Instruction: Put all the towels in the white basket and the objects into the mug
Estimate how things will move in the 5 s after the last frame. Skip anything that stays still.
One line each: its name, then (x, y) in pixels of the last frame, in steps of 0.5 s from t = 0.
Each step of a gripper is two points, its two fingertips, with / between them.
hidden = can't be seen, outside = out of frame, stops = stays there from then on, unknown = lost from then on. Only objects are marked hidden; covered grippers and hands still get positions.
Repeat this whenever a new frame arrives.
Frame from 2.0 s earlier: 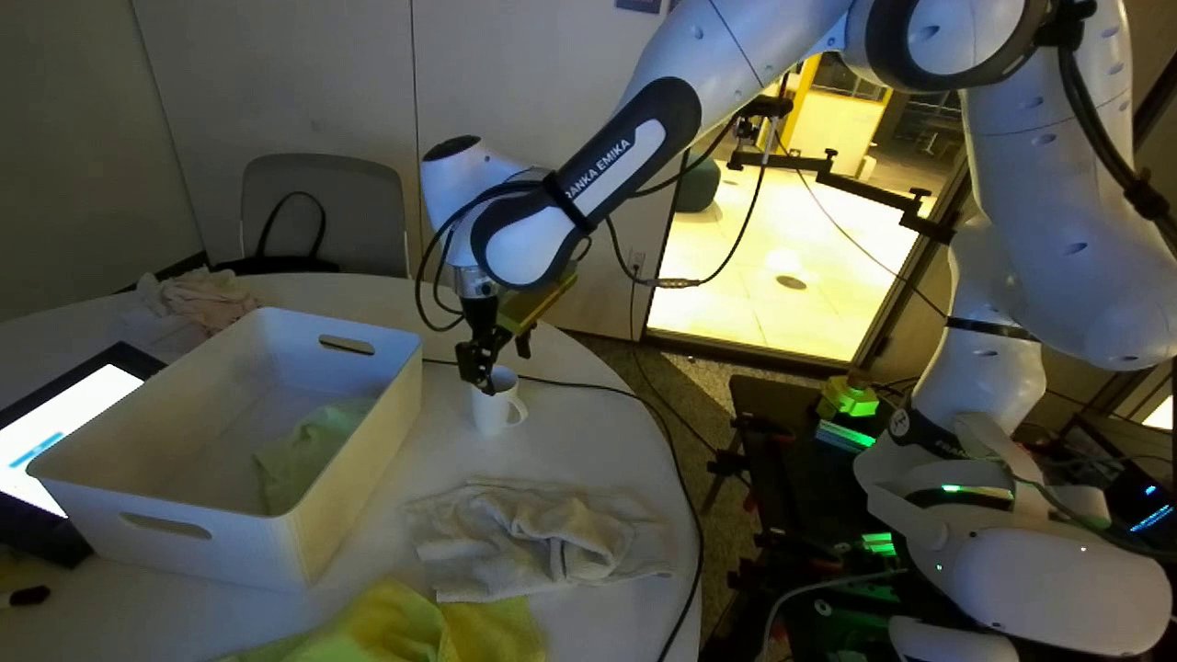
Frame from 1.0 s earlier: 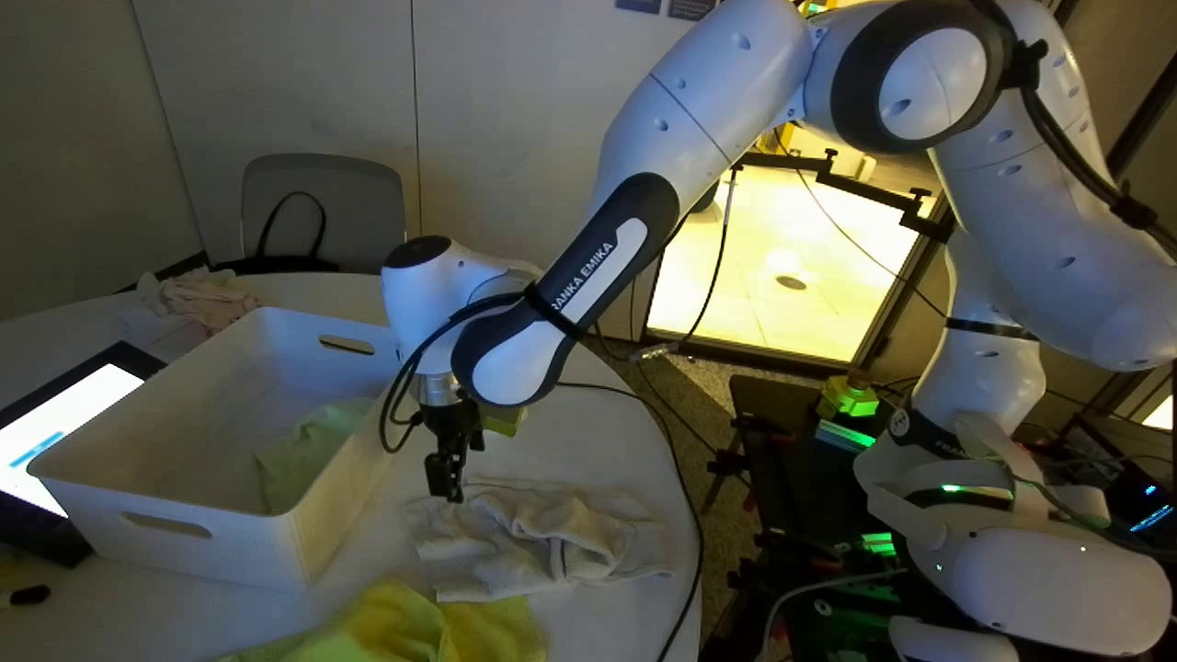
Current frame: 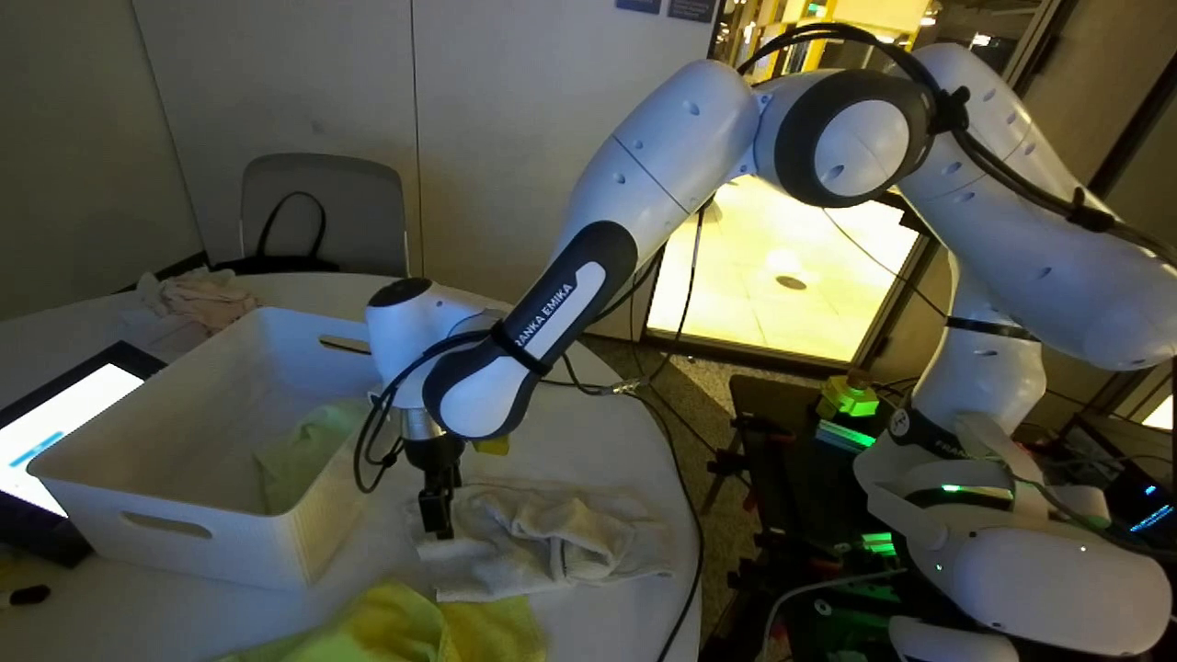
white towel: (535, 541) (535, 541) (537, 541) (525, 527) (513, 513) (500, 494) (482, 453) (464, 413) (439, 371) (424, 325) (371, 282)
gripper: (454, 486)/(447, 534) (453, 493)/(444, 540) (453, 494)/(443, 535) (446, 498)/(441, 512) (442, 485)/(440, 488) (440, 415)/(438, 418) (443, 357)/(441, 360) (437, 290)/(435, 293) (428, 219)/(425, 221) (405, 161)/(401, 161) (349, 101)/(344, 99)

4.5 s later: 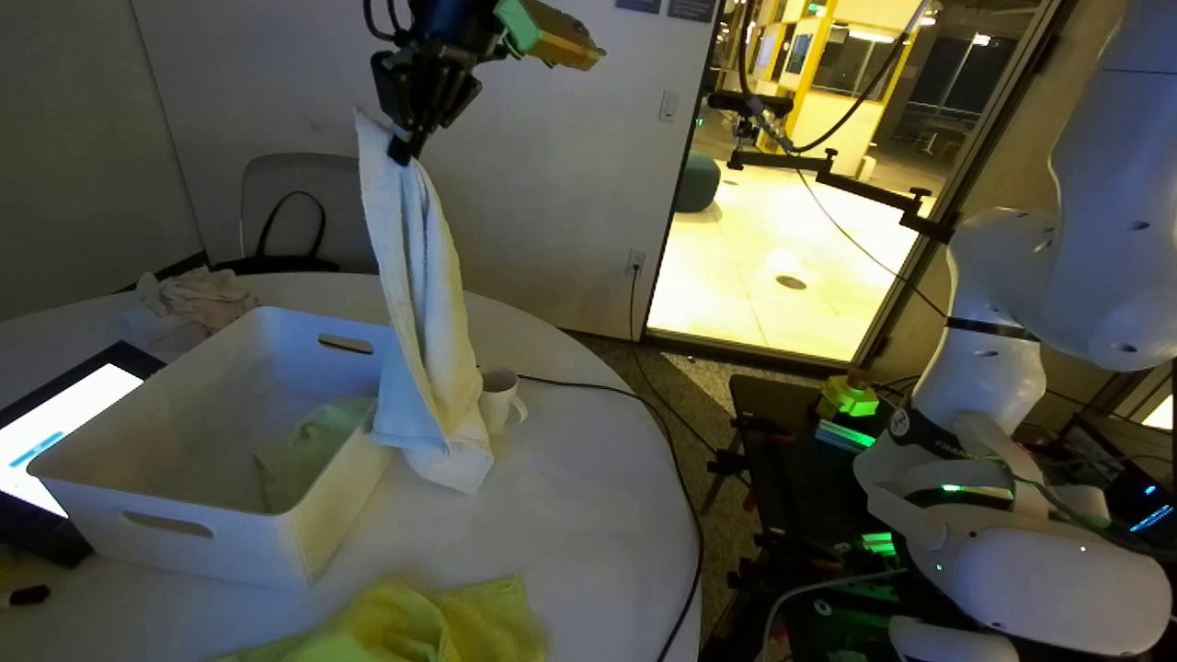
white towel: (423, 322) (368, 279) (313, 236) (255, 210) (224, 262) (258, 434) (268, 430) stops
gripper: (403, 156)/(398, 157) (345, 98)/(339, 96) (276, 37)/(269, 33) outside (193, 10)/outside (279, 97)/(207, 74) (360, 175)/(283, 178) (433, 247)/(375, 267) (499, 308)/(450, 333) (526, 353)/(478, 374) (510, 394)/(453, 404)

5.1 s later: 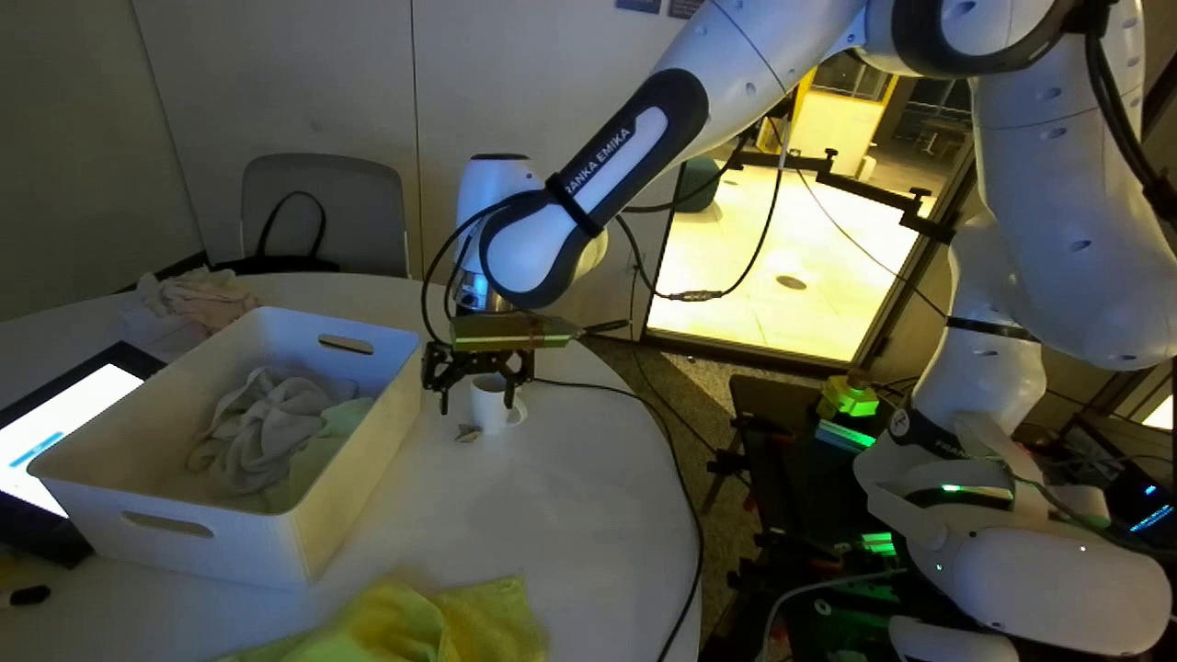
gripper: (506, 404)/(447, 410) (496, 431)/(440, 421) (492, 450)/(442, 429) (491, 456)/(446, 429) (498, 443)/(456, 416) (497, 443)/(453, 418) (495, 440)/(450, 417) (497, 444)/(454, 422) (499, 447)/(458, 426) (502, 450)/(462, 430) (496, 447)/(465, 432)

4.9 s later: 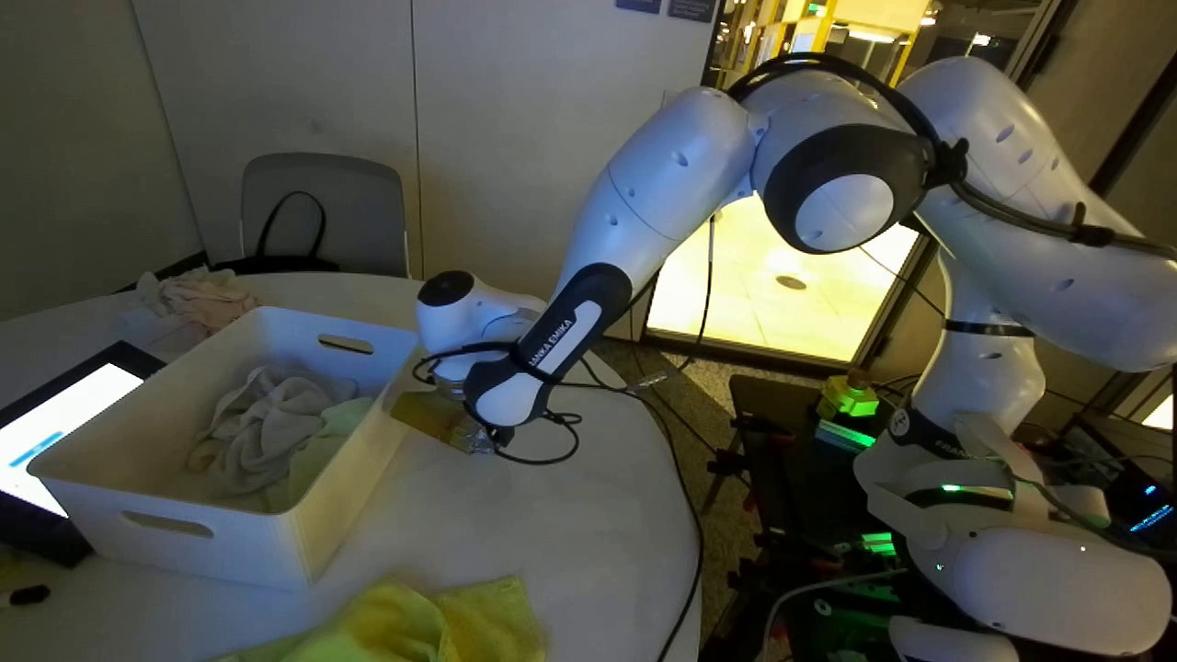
small grey-brown item: hidden hidden hidden hidden (436, 421) (456, 384) (478, 356) (498, 353) stops
gripper: (496, 447)/(464, 432) (491, 442)/(470, 433) (486, 437)/(478, 434) (459, 445)/(449, 443) (438, 415)/(427, 415) (456, 369)/(445, 370) (485, 354)/(475, 355) (506, 353)/(497, 355) stops

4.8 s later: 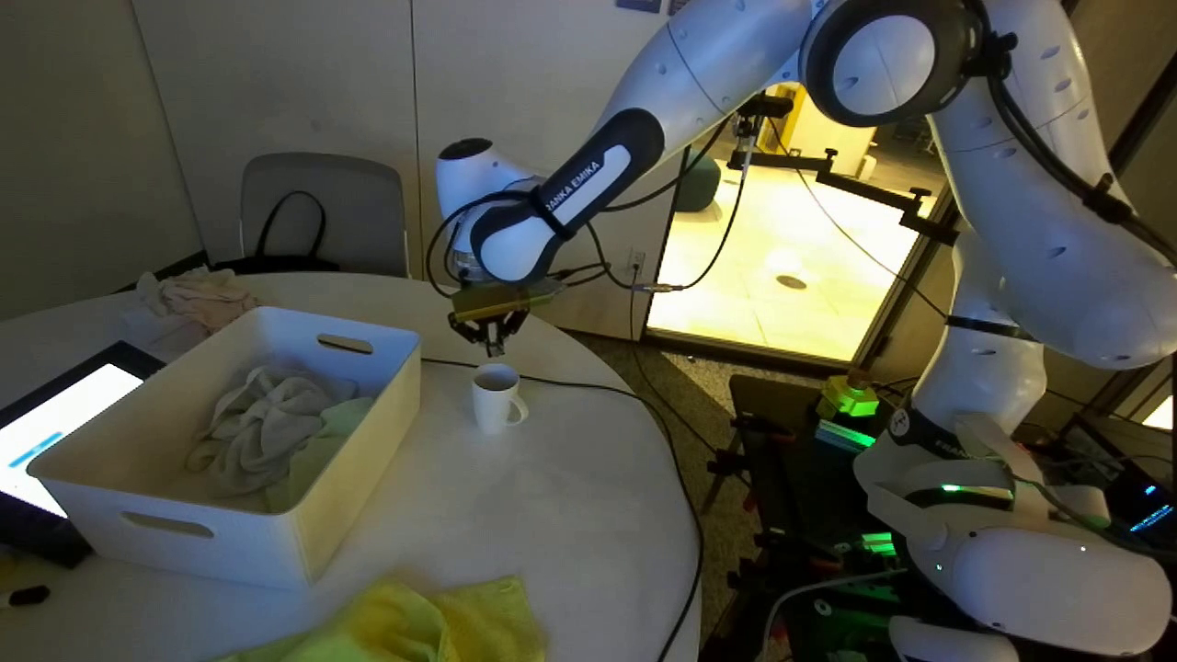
gripper: (500, 350)/(491, 352) (506, 345)/(481, 352) (510, 341)/(462, 355) (501, 379)/(455, 407) (518, 435)/(481, 476) (518, 483)/(486, 532) (516, 537)/(486, 590) (502, 564)/(468, 621) (503, 582)/(468, 642) (508, 576)/(471, 633) (504, 572)/(475, 609)

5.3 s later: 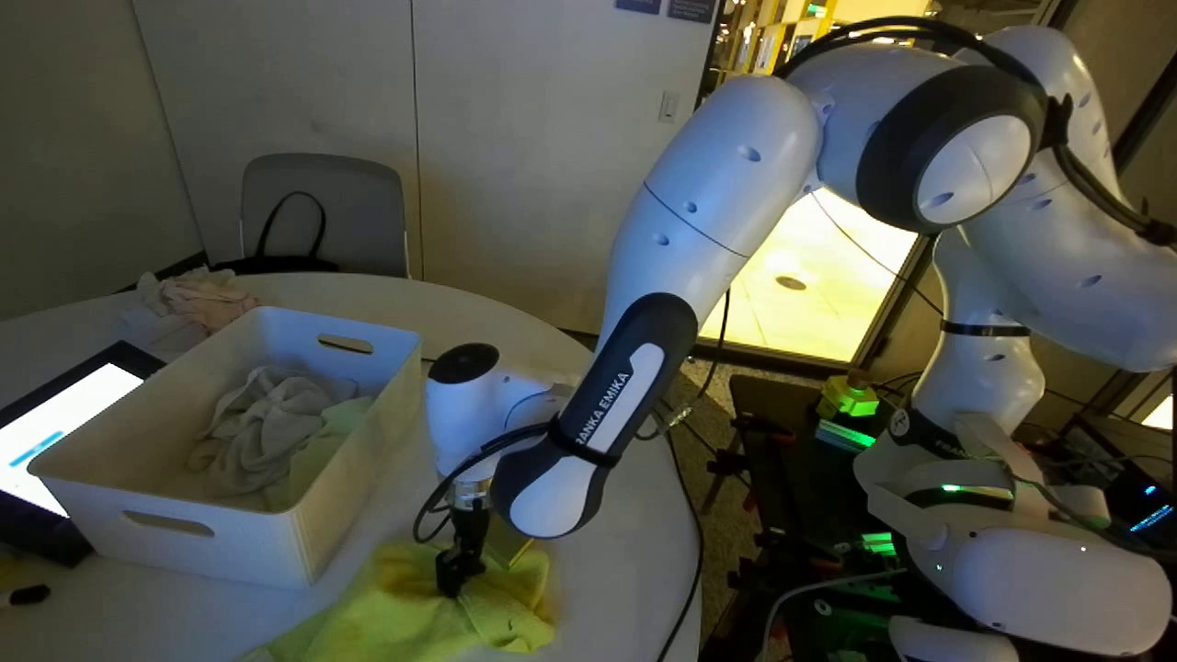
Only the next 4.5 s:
yellow towel: (414, 612) (417, 571) (427, 525) (453, 465) (478, 404) (467, 360) (438, 326) (393, 301) (361, 309) (338, 327)
green marker: hidden hidden hidden hidden (470, 503) (475, 534) stops
gripper: (497, 560)/(480, 579) (478, 512)/(477, 513) (471, 462)/(469, 463) (468, 396)/(468, 396) (475, 330)/(474, 330) (462, 284)/(461, 285) (428, 233)/(427, 234) (387, 209)/(385, 209) (332, 210)/(331, 210) (308, 232)/(307, 232)

